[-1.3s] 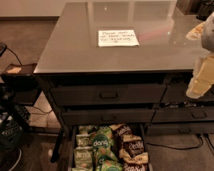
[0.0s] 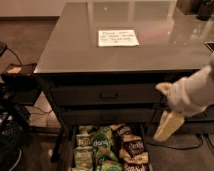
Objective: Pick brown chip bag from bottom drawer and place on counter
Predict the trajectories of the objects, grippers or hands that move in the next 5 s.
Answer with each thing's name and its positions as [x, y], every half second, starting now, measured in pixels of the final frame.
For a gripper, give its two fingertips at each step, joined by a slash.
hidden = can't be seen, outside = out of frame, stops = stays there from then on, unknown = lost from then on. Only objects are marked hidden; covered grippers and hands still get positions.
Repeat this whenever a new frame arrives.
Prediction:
robot gripper: [156, 87]/[158, 139] [145, 108]/[146, 155] [138, 125]/[138, 167] [139, 127]/[141, 168] [143, 133]/[147, 170] [143, 139]/[147, 170] [142, 145]/[145, 170] [141, 150]/[143, 170] [140, 151]/[142, 170] [138, 152]/[140, 170] [136, 153]/[138, 170]

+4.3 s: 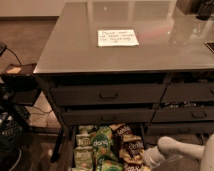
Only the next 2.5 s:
robot gripper: [139, 152]/[140, 170] [137, 153]/[139, 170] [136, 155]/[136, 170] [135, 159]/[134, 170] [134, 160]/[133, 168] [134, 159]/[132, 167]

